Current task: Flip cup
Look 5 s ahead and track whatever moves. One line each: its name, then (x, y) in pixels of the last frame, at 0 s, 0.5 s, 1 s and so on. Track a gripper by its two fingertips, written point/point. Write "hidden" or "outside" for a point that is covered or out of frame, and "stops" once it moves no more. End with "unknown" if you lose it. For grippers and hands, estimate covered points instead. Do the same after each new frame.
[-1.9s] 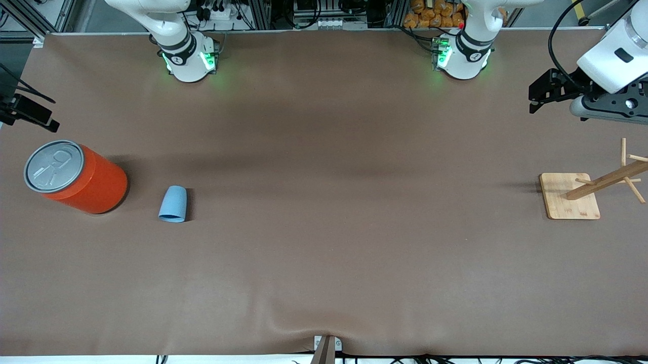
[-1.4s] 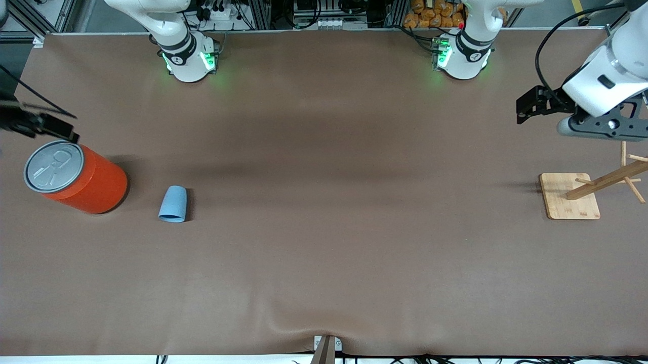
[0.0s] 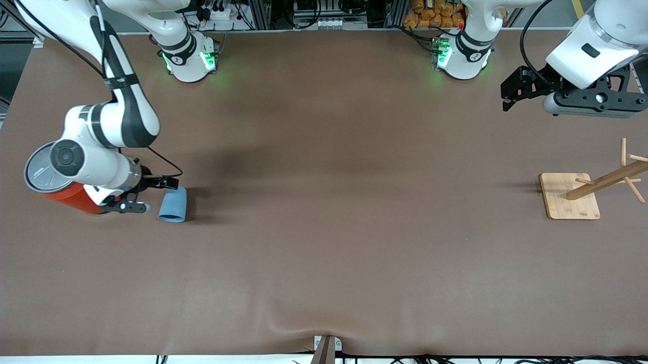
light blue cup: (173, 204) (174, 205) (174, 206) (190, 210) (215, 212) (284, 199) (335, 181) (345, 179) (349, 180) stops
robot's left gripper: (505, 109)/(551, 112) (512, 121)/(557, 124) (495, 124)/(539, 128) (487, 142)/(529, 147) (480, 143)/(519, 147) (481, 137)/(521, 142) (481, 137)/(521, 142) (473, 134)/(513, 140) (449, 142)/(487, 150) (435, 152)/(472, 160) (427, 154)/(463, 162)
robot's right gripper: (146, 185)/(174, 186) (152, 193)/(179, 190) (160, 201)/(186, 198) (168, 203)/(189, 200) (198, 211)/(221, 202) (267, 195)/(287, 181) (319, 185)/(330, 165) (346, 187)/(346, 168) (350, 187)/(350, 169) (347, 192)/(348, 169) (346, 186)/(348, 162)

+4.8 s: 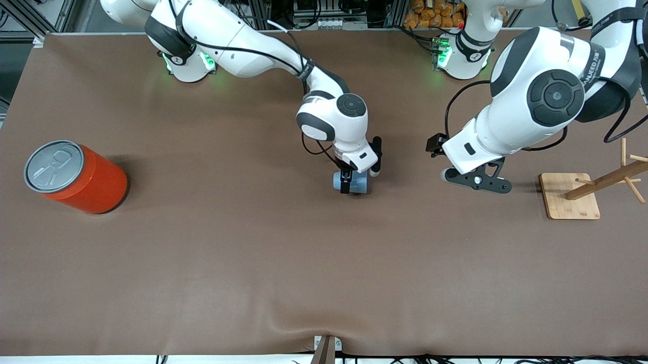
light blue cup: (350, 181) (350, 181) (350, 181) (350, 181) (350, 181) (348, 180) (347, 180) (346, 181) (344, 182) (349, 188) (361, 197)
robot's left gripper: (433, 154)/(469, 162) (409, 152)/(444, 161) (379, 180)/(408, 187) (353, 175)/(377, 181) (350, 175)/(375, 180) (350, 174)/(368, 177) (351, 174)/(360, 175) (349, 177)/(354, 177) (348, 177)/(353, 178) (351, 186)/(356, 186) (357, 193)/(359, 193)
robot's right gripper: (345, 192)/(347, 169) (342, 174)/(345, 149) (292, 201)/(305, 172) (200, 240)/(225, 215) (123, 231)/(158, 214) (61, 191)/(101, 190) (61, 136)/(95, 143) (27, 129)/(64, 138) outside/(33, 135) outside/(35, 130) outside/(35, 127)

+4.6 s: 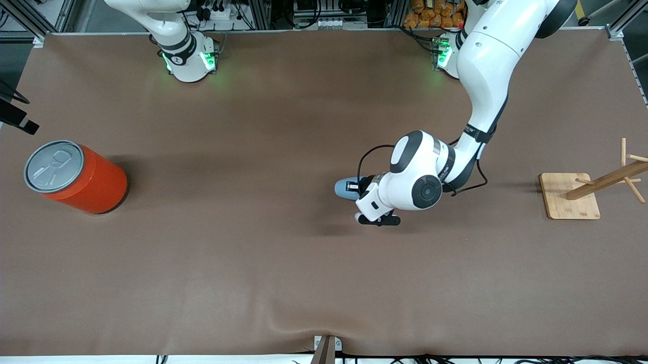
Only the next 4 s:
light blue cup: (350, 189) (362, 198) hidden hidden hidden hidden (481, 230) stops
robot's left gripper: (351, 187)/(355, 187) (360, 194)/(361, 194) (403, 216)/(405, 216) (453, 235)/(455, 235) (465, 227)/(466, 227) (457, 221)/(475, 224) (482, 217)/(519, 221) (552, 153)/(595, 154) (554, 129)/(599, 131)
robot's right gripper: outside/(35, 130) outside/(35, 126) (8, 113)/(44, 122) (13, 112)/(50, 120) (22, 113)/(65, 119) stops

